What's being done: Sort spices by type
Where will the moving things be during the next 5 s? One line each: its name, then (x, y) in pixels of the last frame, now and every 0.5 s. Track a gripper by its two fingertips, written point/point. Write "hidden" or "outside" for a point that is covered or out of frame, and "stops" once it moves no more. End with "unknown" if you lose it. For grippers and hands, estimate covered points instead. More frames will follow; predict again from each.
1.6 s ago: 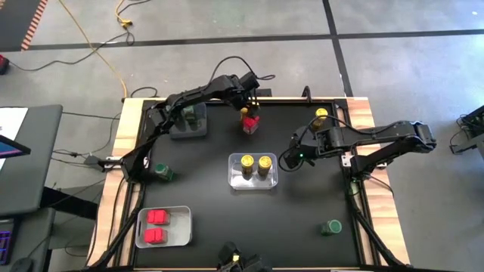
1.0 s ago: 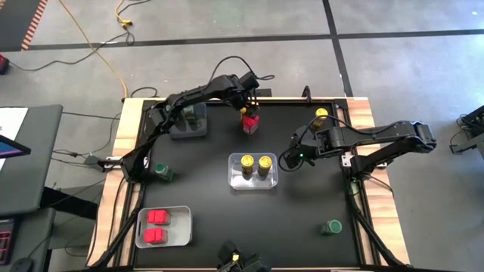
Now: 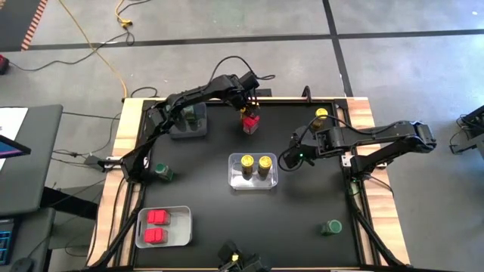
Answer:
yellow-capped spice jar: (244, 116) (245, 114) (246, 112) (247, 110) (247, 106) (246, 101) (253, 118) (253, 166) (252, 171) (251, 176) (249, 177)
robot's left gripper: (242, 106)/(250, 111) (242, 106)/(250, 111) (242, 105)/(250, 110) (245, 99)/(253, 105) (247, 99)/(255, 105) (241, 91)/(250, 98) (249, 107)/(256, 117) (250, 155)/(254, 168) (248, 171)/(251, 184) stops
robot's right gripper: (287, 155)/(301, 147) (287, 155)/(301, 147) (286, 155)/(301, 148) (286, 158)/(301, 150) (290, 166)/(305, 160) (288, 172)/(303, 166) (289, 179)/(302, 171) (293, 192)/(305, 181) (296, 198)/(307, 187) stops

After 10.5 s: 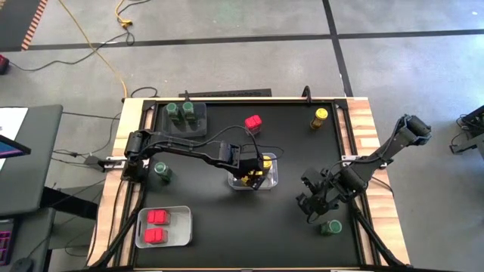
robot's left gripper: (245, 172)/(255, 180) (244, 171)/(256, 181) (244, 170)/(256, 180) (240, 169)/(253, 178) (241, 161)/(254, 170) (244, 158)/(257, 167) (250, 141)/(262, 150) (252, 111)/(264, 118) (261, 70)/(272, 76) (261, 74)/(270, 84) (257, 96)/(264, 108)
robot's right gripper: (296, 200)/(307, 187) (296, 200)/(307, 187) (296, 200)/(307, 187) (296, 200)/(307, 187) (297, 199)/(307, 187) (297, 199)/(307, 187) (297, 199)/(308, 187) (296, 189)/(309, 180) (292, 174)/(307, 168) (291, 162)/(306, 158) (290, 159)/(306, 156)

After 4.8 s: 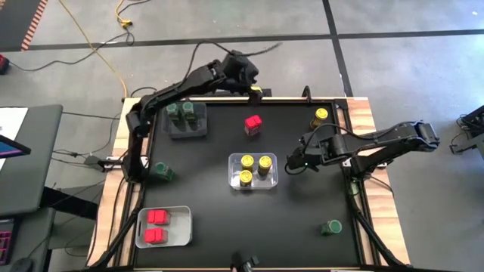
red-capped spice jar: (253, 125) (253, 125) (253, 125) (253, 125) (253, 125) (253, 125) (253, 126) (253, 126) (252, 128) (248, 135) (244, 142)
robot's left gripper: (258, 82)/(267, 93) (261, 108)/(266, 121) (260, 106)/(265, 119) (257, 109)/(263, 121) (253, 109)/(261, 121) (250, 116)/(257, 128) (252, 117)/(259, 129) (252, 118)/(258, 129) (253, 120)/(257, 128) (252, 107)/(257, 116) (241, 114)/(245, 124)
robot's right gripper: (291, 159)/(306, 156) (290, 160)/(306, 156) (290, 161)/(306, 157) (290, 160)/(306, 156) (290, 161)/(306, 157) (290, 162)/(306, 158) (290, 162)/(306, 158) (290, 162)/(306, 158) (290, 162)/(306, 158) (291, 171)/(306, 164) (295, 192)/(306, 180)

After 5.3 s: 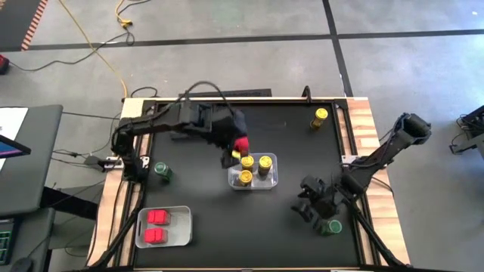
red-capped spice jar: (241, 147) (216, 172) (191, 197) (176, 211) (175, 214) stops
robot's left gripper: (237, 139)/(240, 150) (219, 163)/(220, 177) (191, 194)/(191, 207) (174, 208)/(173, 221) (176, 210)/(175, 222) (177, 210)/(176, 223) stops

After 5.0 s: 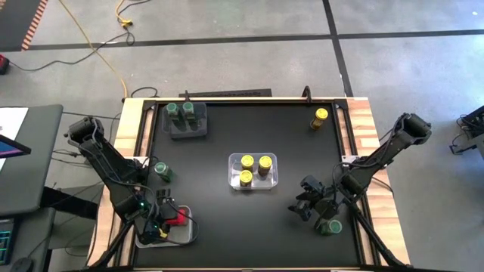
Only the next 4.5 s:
robot's left gripper: (178, 212)/(177, 226) (178, 211)/(177, 228) (177, 213)/(176, 229) (176, 210)/(174, 227) (182, 209)/(180, 227) (190, 197)/(192, 213) (199, 190)/(205, 203) (205, 177)/(211, 189) (202, 158)/(205, 173) (172, 157)/(171, 172)
robot's right gripper: (288, 209)/(297, 200) (288, 209)/(297, 200) (288, 209)/(297, 200) (288, 209)/(297, 200) (288, 207)/(297, 201) (291, 208)/(303, 202) (306, 198)/(319, 190) (308, 184)/(320, 172) (306, 184)/(318, 172) (304, 185)/(317, 174)

